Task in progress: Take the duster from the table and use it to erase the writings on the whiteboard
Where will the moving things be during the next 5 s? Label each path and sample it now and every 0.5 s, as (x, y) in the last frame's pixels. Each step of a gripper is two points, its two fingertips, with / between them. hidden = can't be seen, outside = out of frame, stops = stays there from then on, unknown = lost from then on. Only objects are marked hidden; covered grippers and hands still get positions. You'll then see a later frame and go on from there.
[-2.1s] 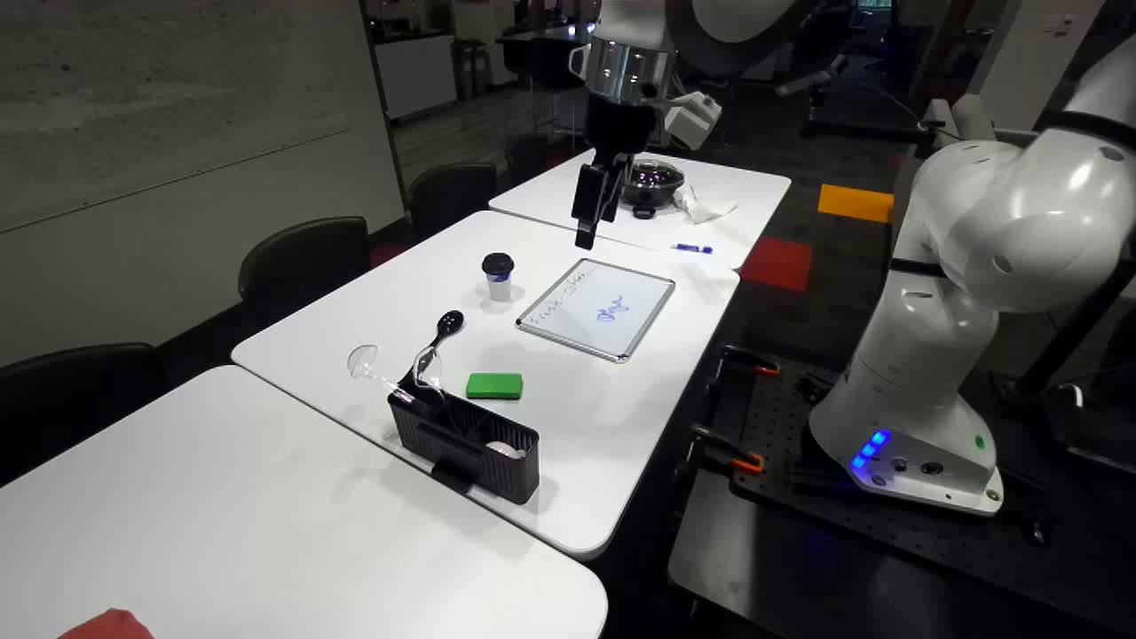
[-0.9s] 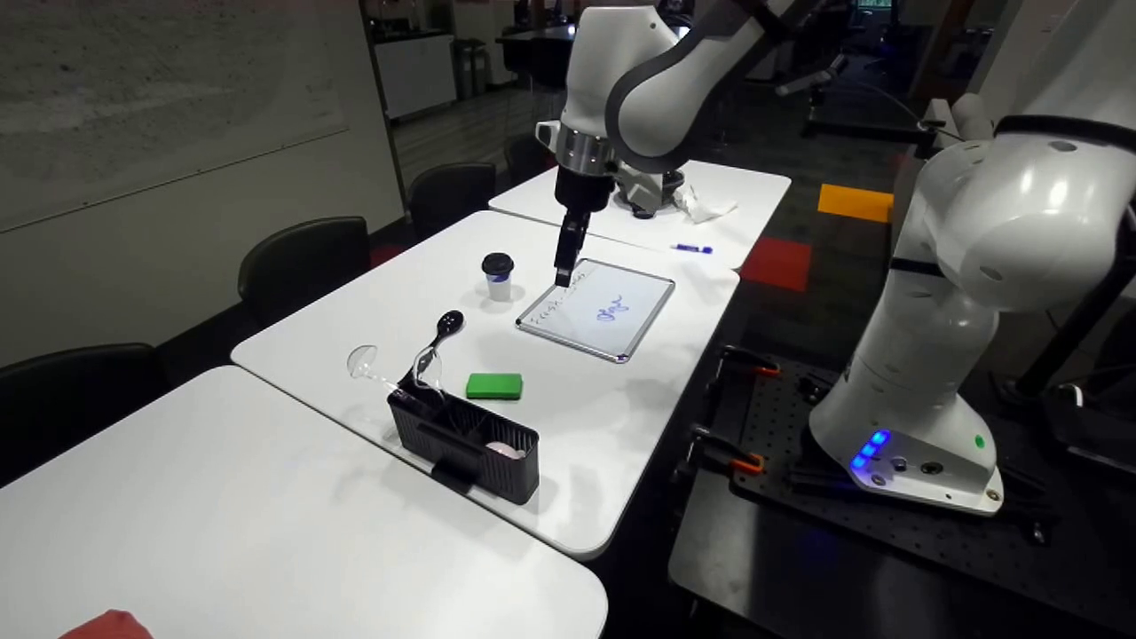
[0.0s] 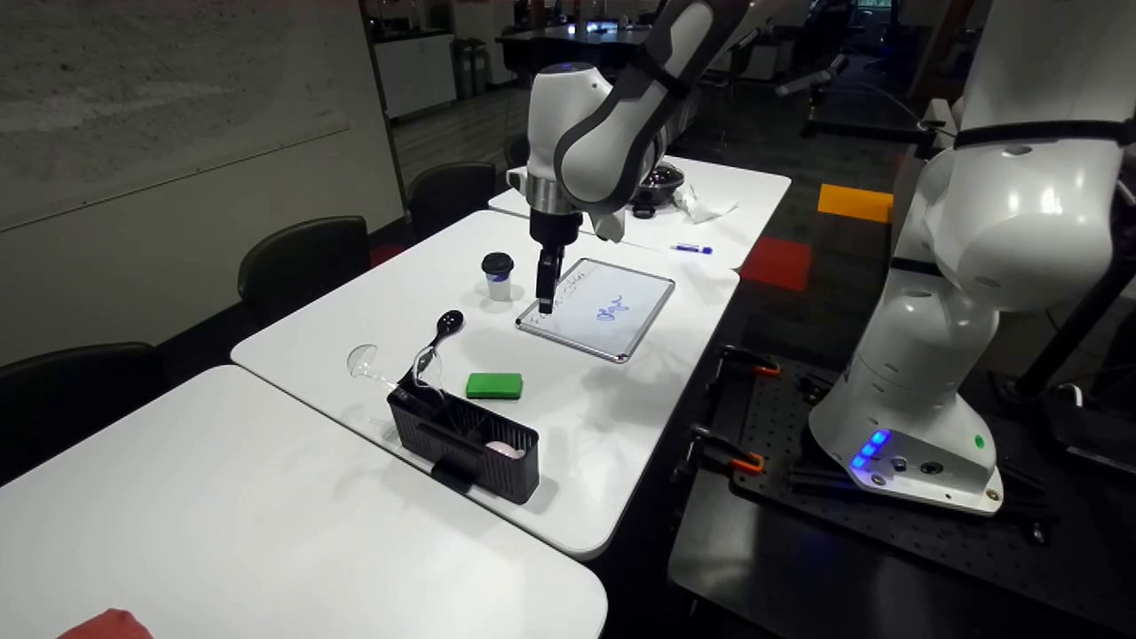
gripper: (551, 281)/(545, 311) (534, 295)/(526, 326) (521, 310)/(513, 340) (511, 321)/(503, 351) (508, 334)/(500, 363) (504, 345)/(499, 375) (499, 352)/(494, 383) (494, 358)/(490, 390) (491, 363)/(487, 394) (489, 367)/(486, 395) (488, 372)/(486, 391)

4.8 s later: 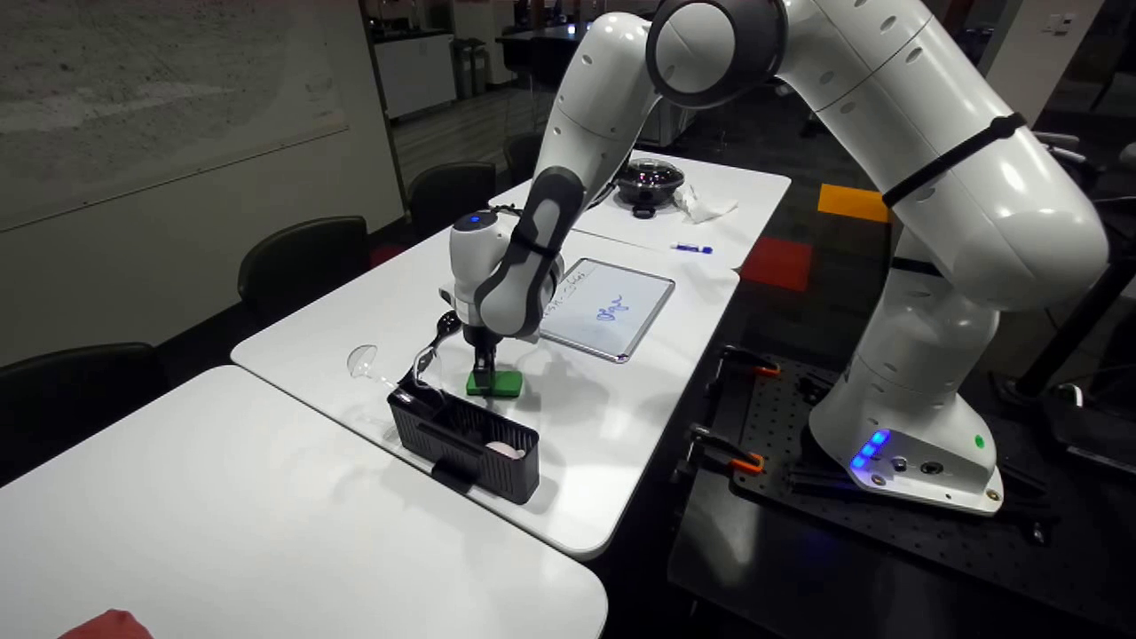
green duster: (493, 383) (519, 355) (544, 327) (573, 314) (591, 315) (593, 317) (592, 317) (590, 319) (591, 319) (596, 316) (603, 311)
gripper: (488, 373)/(486, 392) (494, 359)/(489, 377) (535, 315)/(527, 331) (572, 300)/(562, 315) (594, 305)/(585, 318) (594, 306)/(585, 318) (593, 304)/(583, 317) (590, 310)/(581, 322) (590, 308)/(581, 321) (596, 306)/(587, 318) (604, 302)/(593, 314)

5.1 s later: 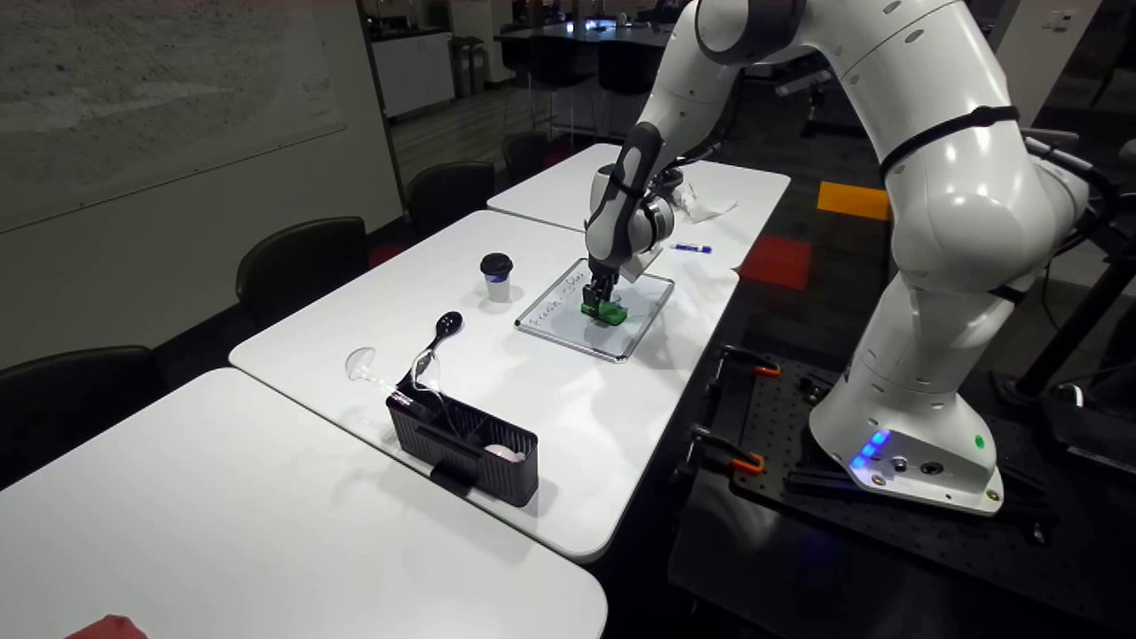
green duster: (603, 311) (615, 303) (625, 296) (633, 288) (626, 271) (589, 261) (553, 293) (532, 336) (530, 368) (530, 378) (529, 380)
gripper: (605, 301)/(595, 313) (617, 294)/(605, 305) (634, 284)/(621, 295) (637, 283)/(623, 293) (634, 258)/(621, 268) (586, 242)/(575, 253) (544, 275)/(539, 291) (523, 325)/(524, 345) (522, 362)/(525, 381) (521, 362)/(528, 388) (518, 342)/(527, 372)

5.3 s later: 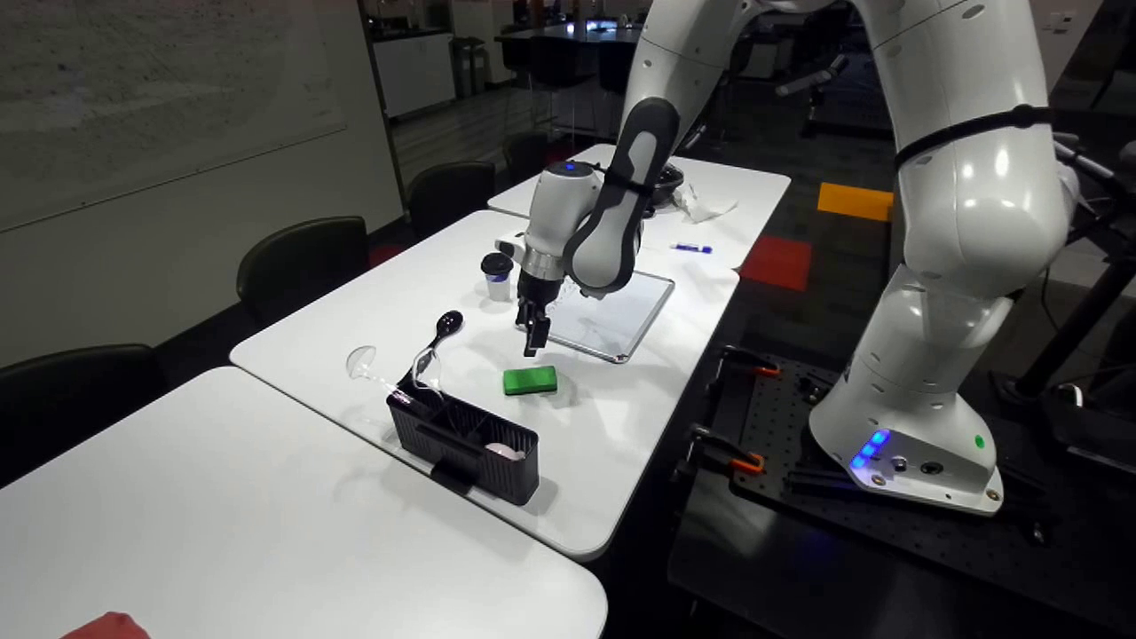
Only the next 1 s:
gripper: (520, 323)/(528, 353) (523, 294)/(530, 325) (523, 281)/(528, 311)

